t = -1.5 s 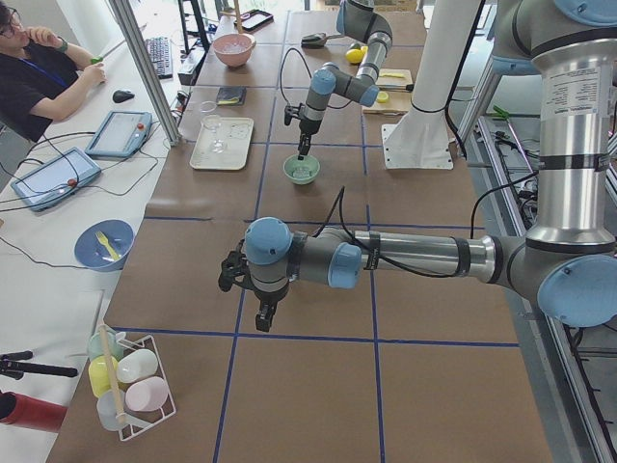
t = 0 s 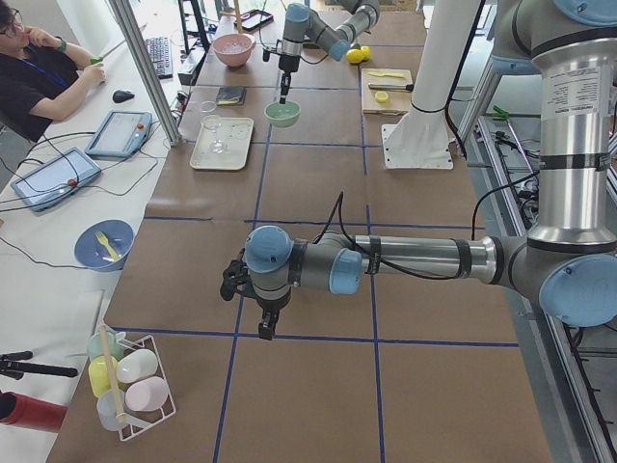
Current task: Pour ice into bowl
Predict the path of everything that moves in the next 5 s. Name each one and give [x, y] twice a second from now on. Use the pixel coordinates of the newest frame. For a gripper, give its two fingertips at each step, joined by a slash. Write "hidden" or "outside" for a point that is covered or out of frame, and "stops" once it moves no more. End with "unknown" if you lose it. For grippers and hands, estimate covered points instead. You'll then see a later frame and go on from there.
light green bowl: [282, 114] [288, 91] [294, 69] [301, 68] [308, 66] stops
robot's right gripper: [284, 105]/[284, 104] [283, 73]/[283, 72] [297, 56]/[297, 56] [308, 54]/[308, 54] [307, 55]/[306, 54] [299, 47]/[297, 42] [295, 20]/[292, 12] [302, 6]/outside [307, 8]/[307, 0] stops

